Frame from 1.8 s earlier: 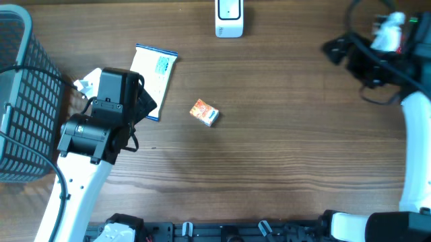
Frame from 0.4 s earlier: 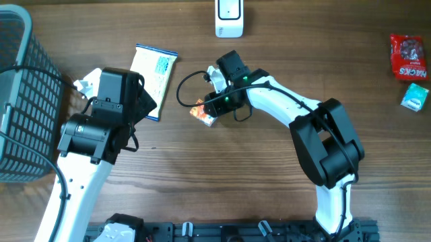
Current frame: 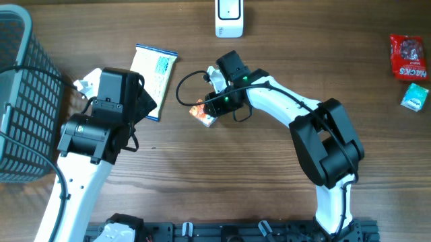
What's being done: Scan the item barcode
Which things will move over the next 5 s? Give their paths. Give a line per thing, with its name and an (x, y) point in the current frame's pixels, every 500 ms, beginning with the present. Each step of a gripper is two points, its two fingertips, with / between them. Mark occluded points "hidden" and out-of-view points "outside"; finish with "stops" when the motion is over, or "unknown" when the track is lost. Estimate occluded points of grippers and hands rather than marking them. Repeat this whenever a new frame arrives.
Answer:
small orange tissue pack: (203, 114) (202, 114) (243, 69) (243, 66) (244, 58) (246, 46) hidden hidden (397, 58) hidden hidden
robot's right gripper: (205, 111)/(213, 108) (207, 112)/(207, 112) (247, 71)/(248, 71) (247, 68)/(247, 68) (246, 66)/(246, 66) (252, 47)/(253, 47) outside outside (399, 49)/(404, 50) (402, 72)/(425, 74) outside

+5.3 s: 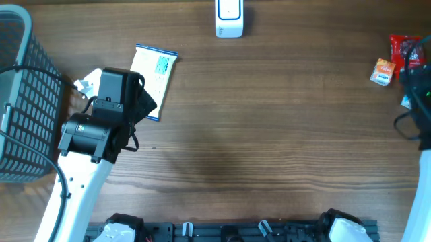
pale yellow wipes packet with blue edges: (152, 82) (152, 82) (152, 82) (152, 82) (173, 90) (202, 134) (208, 145) (208, 145) (208, 145) (222, 141) (222, 141)
robot's left gripper: (108, 119)/(140, 96) (109, 116)/(141, 93) (123, 105)/(152, 83) (119, 89)/(142, 71) (171, 104)/(185, 98) (221, 156)/(236, 156) (211, 148)/(230, 146) (147, 131)/(179, 116) (170, 144)/(192, 126) (202, 110)/(219, 101) (139, 105)/(168, 92)
robot's right gripper: (417, 74)/outside (386, 98)/(403, 133) (384, 92)/(401, 126) (384, 92)/(401, 125) (384, 92)/(401, 125) (384, 92)/(401, 125) (384, 91)/(401, 125) (384, 91)/(401, 125) (384, 91)/(401, 125) (384, 91)/(401, 125) (390, 75)/(405, 110)

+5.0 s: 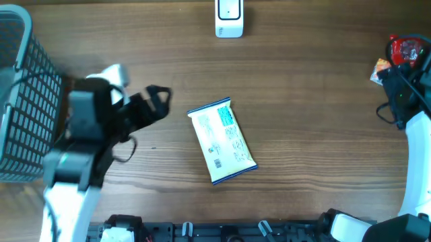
pale yellow wipes packet with blue edges: (222, 141) (222, 141) (217, 142) (207, 145) (206, 146) (206, 146) (207, 145) (209, 144) (206, 143) (208, 136) (216, 120)
robot's left gripper: (139, 105)/(168, 92) (102, 126)/(133, 104) (106, 126)/(137, 104) (107, 126)/(137, 104) (106, 119)/(136, 97) (152, 139)/(152, 139) (186, 146)/(186, 146) (189, 142)/(189, 142) (185, 143)/(185, 143) (184, 143)/(184, 143) (146, 140)/(153, 134)
robot's right gripper: (390, 75)/(405, 110) (270, 111)/(287, 116) (229, 136)/(243, 141) (219, 140)/(227, 146) (215, 131)/(229, 144) (215, 132)/(229, 144) (215, 132)/(229, 144) (212, 132)/(226, 146) (205, 136)/(218, 146) (214, 142)/(215, 142) (227, 118)/(227, 119)

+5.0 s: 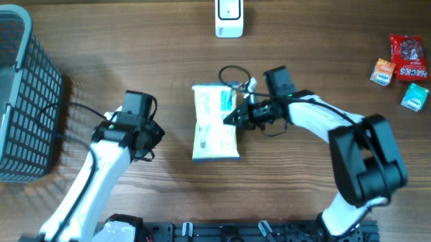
pale yellow wipes packet with blue edges: (215, 121) (219, 102) (218, 68) hidden hidden hidden hidden hidden (407, 54) (412, 62) (403, 67)
robot's left gripper: (149, 141)/(154, 137) (133, 146)/(158, 123) stops
robot's right gripper: (226, 122)/(226, 122) (232, 106)/(233, 106) (226, 72)/(226, 72) (235, 59)/(235, 59) (267, 61)/(267, 62) (289, 26)/(290, 26) (238, 25)/(238, 24) (262, 20)/(262, 19) (400, 59)/(407, 57) (401, 56)/(430, 54) (340, 51)/(374, 64)

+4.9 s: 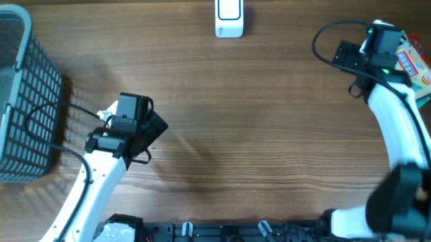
robot's left gripper: (133, 146)/(158, 123) (133, 146)/(158, 123) (133, 146)/(158, 123) (133, 146)/(158, 123) (133, 146)/(158, 123) (133, 146)/(158, 123) (133, 146)/(158, 123) (133, 146)/(158, 123) (130, 145)/(155, 122) (143, 134)/(174, 137) (136, 132)/(171, 142)
robot's right gripper: (342, 50)/(377, 61) (330, 118)/(364, 133) (329, 130)/(362, 146) (298, 135)/(332, 129) (285, 137)/(316, 124) (285, 136)/(318, 120) stops

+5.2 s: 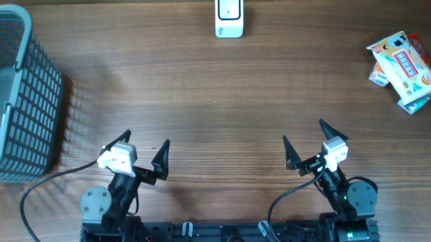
robot's left gripper: (132, 130)/(167, 139) (129, 120)/(165, 131) (127, 120)/(163, 130) (130, 126)/(164, 133) (124, 127)/(159, 131) (114, 129)/(149, 128) stops
robot's right gripper: (285, 136)/(319, 121) (285, 136)/(319, 121) (285, 136)/(319, 121) (285, 136)/(319, 121) (285, 136)/(319, 121) (285, 136)/(319, 121) (285, 136)/(319, 121) (285, 136)/(319, 121) (298, 128)/(334, 121) (305, 125)/(343, 121) (307, 124)/(345, 121)

